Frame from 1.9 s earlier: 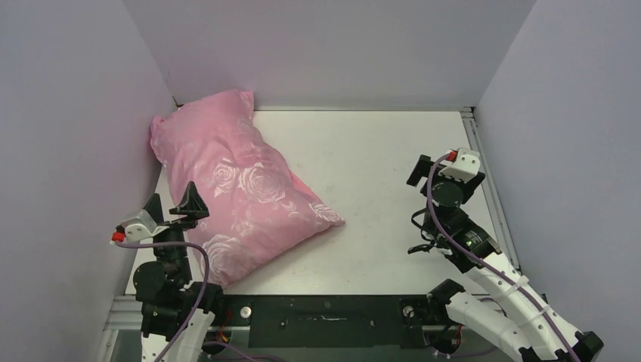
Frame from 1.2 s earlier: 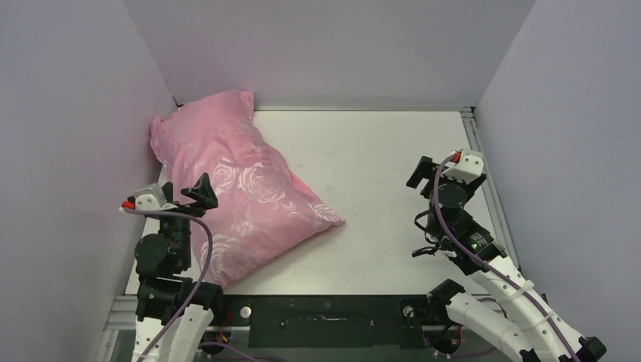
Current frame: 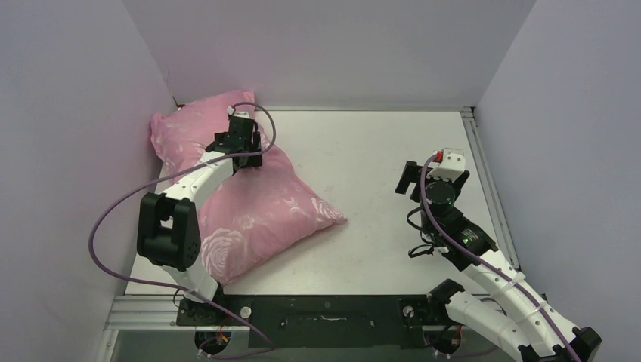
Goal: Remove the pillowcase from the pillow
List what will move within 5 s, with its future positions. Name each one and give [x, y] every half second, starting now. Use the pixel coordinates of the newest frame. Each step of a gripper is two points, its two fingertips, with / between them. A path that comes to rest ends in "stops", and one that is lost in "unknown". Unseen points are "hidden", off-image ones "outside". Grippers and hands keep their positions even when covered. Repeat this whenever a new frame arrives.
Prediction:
pink rose-patterned pillowcase: [238, 191] [268, 195] [308, 200] [309, 200] [309, 200] [306, 200] [328, 184] [349, 153] [344, 174] [337, 203] [337, 206]
robot's left gripper: [231, 162]/[252, 161] [284, 159]/[285, 159] [334, 160]/[336, 161] [267, 165]/[290, 166] [248, 199]/[271, 193] [258, 204]/[276, 197] [282, 197]/[300, 191] [324, 181]/[341, 176] [304, 198]/[320, 191] [239, 180]/[264, 174] [229, 169]/[259, 167]
robot's right gripper: [405, 171]/[436, 176] [402, 171]/[433, 176] [375, 180]/[403, 180] [369, 166]/[389, 171] [341, 164]/[354, 172] [318, 173]/[319, 175] [323, 153]/[323, 154] [323, 143]/[324, 143] [313, 182]/[314, 182] [287, 197]/[306, 182] [323, 194]/[347, 178]

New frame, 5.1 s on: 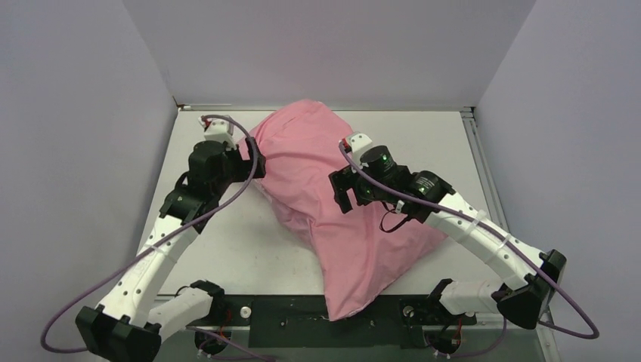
pink rose-patterned pillowcase: [337, 206] [337, 206] [337, 201] [336, 189] [329, 183] [330, 184] [336, 183] [355, 182] stops
white pillow: hidden hidden hidden [334, 187] [327, 182] [329, 184] [335, 183] [353, 182] stops
robot's left gripper: [234, 160]/[264, 158] [263, 121]/[289, 119] [278, 133]/[298, 129] [267, 163]/[285, 158] [295, 207]/[312, 209] [262, 208]/[285, 206] [248, 203]/[273, 195] [270, 188]/[295, 182] [271, 173]/[297, 169] [263, 182]/[291, 180] [244, 202]/[267, 195]
robot's right gripper: [335, 200]/[360, 185] [357, 224]/[384, 213] [357, 238]/[383, 231] [363, 199]/[389, 195] [364, 158]/[391, 155] [341, 152]/[368, 143] [308, 185]/[330, 172] [331, 192]/[356, 184] stops

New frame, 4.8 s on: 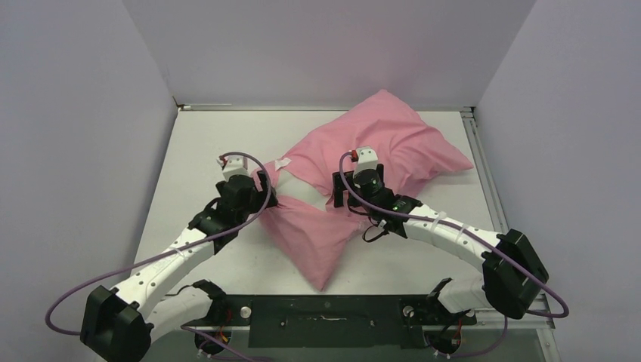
pink rose-patterned pillowcase: [358, 182] [356, 182] [357, 182] [362, 181] [366, 180] [367, 179] [370, 176] stops
white pillow: [357, 182] [354, 182] [355, 182] [360, 181] [364, 180] [365, 179] stops
robot's left gripper: [248, 197]/[273, 191] [248, 213]/[262, 205] [269, 207]/[271, 206] [280, 208]/[281, 208] [290, 212]/[291, 212] [288, 212]/[289, 212] [280, 213]/[280, 213] [268, 206]/[282, 202] [287, 184]/[310, 185] [278, 188]/[298, 188] [275, 200]/[278, 199]
robot's right gripper: [335, 191]/[361, 186] [335, 191]/[361, 185] [319, 182]/[345, 167] [286, 215]/[305, 192] [293, 210]/[314, 190] [307, 197]/[310, 194] [319, 191]/[321, 190] [324, 192]/[326, 191] [322, 193]/[324, 192] [321, 193]/[323, 192] [328, 193]/[329, 192]

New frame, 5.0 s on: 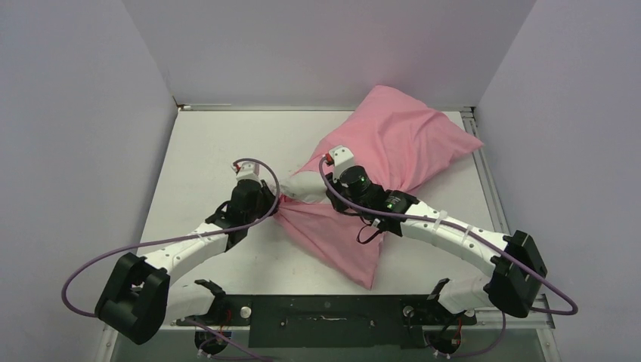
robot's left gripper: [276, 200]/[277, 200] [283, 209]/[285, 208] [288, 201]/[302, 205] [314, 200]/[327, 212] [336, 222]/[337, 224] [353, 250]/[354, 254] [343, 240]/[357, 266] [320, 210]/[341, 227] [307, 201]/[331, 207] [313, 200]/[336, 204] [325, 199]/[325, 199]
robot's right gripper: [328, 193]/[330, 192] [331, 194]/[332, 193] [320, 192]/[321, 192] [317, 192]/[318, 191] [316, 191]/[317, 190] [307, 182]/[308, 181] [305, 176]/[308, 174] [308, 164]/[321, 157] [330, 187]/[353, 177] [342, 203]/[369, 189] [330, 228]/[345, 211]

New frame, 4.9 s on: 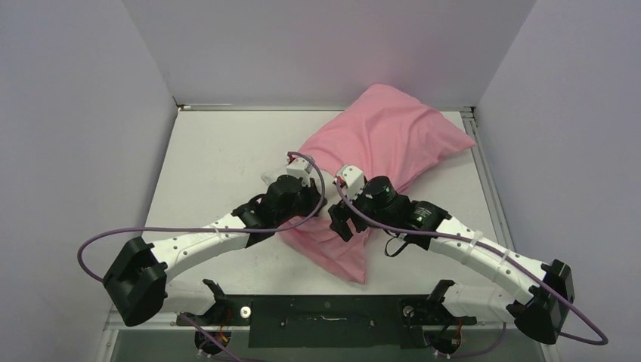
pink rose-patterned pillowcase: [370, 176] [368, 174] [366, 171] [365, 166] [366, 161] [354, 163] [342, 167] [339, 171] [340, 172] [349, 170] [362, 181]
white pillow: [364, 174] [362, 170] [361, 164] [361, 159] [361, 156] [347, 159] [336, 165] [337, 172] [337, 175] [338, 178] [343, 188]
robot's left gripper: [325, 200]/[325, 200] [319, 194]/[319, 194] [317, 180]/[318, 180] [308, 167]/[308, 167] [297, 159]/[298, 159] [291, 177]/[291, 177] [278, 194]/[278, 194] [275, 194]/[275, 194] [275, 198]/[275, 198] [276, 198]/[276, 198] [282, 202]/[282, 202]
robot's right gripper: [331, 227]/[348, 209] [329, 229]/[329, 228] [332, 240]/[332, 239] [333, 233]/[333, 233] [345, 226]/[346, 226] [358, 208]/[359, 208] [353, 206]/[364, 204] [327, 196]/[351, 182] [324, 201]/[330, 197] [375, 172]/[375, 172] [378, 189]/[378, 189]

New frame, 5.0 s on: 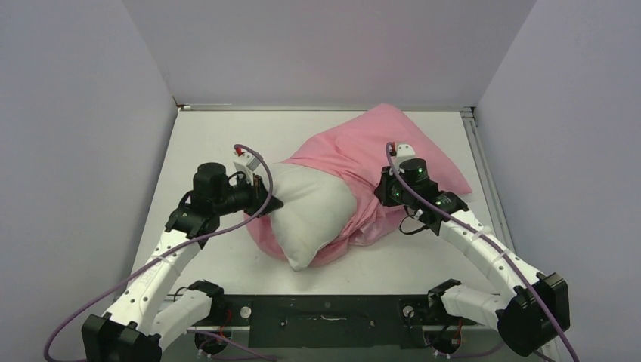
pink rose-patterned pillowcase: [363, 182] [363, 182] [363, 182] [364, 182] [367, 184] [368, 188] [372, 197] [377, 206] [370, 203] [370, 203] [366, 190]
white pillow: [344, 189] [343, 190] [341, 190] [342, 191] [348, 197] [347, 202] [340, 205] [334, 208] [327, 202] [327, 202] [323, 194]
robot's left gripper: [282, 202]/[282, 202] [274, 198]/[285, 203] [246, 182]/[272, 177] [277, 183]/[281, 181] [287, 192]/[287, 192] [278, 196]/[278, 196] [265, 191]/[266, 191] [259, 178]/[260, 178] [236, 156]/[255, 156] [238, 178]/[261, 186] [253, 193]/[276, 208]
robot's right gripper: [374, 192]/[374, 192] [338, 212]/[352, 202] [325, 189]/[349, 171] [306, 171]/[330, 154] [289, 173]/[311, 155] [303, 171]/[303, 170] [350, 148]/[350, 148] [347, 147]/[351, 146] [336, 161]/[359, 153] [347, 218]/[368, 207] [345, 206]/[369, 197]

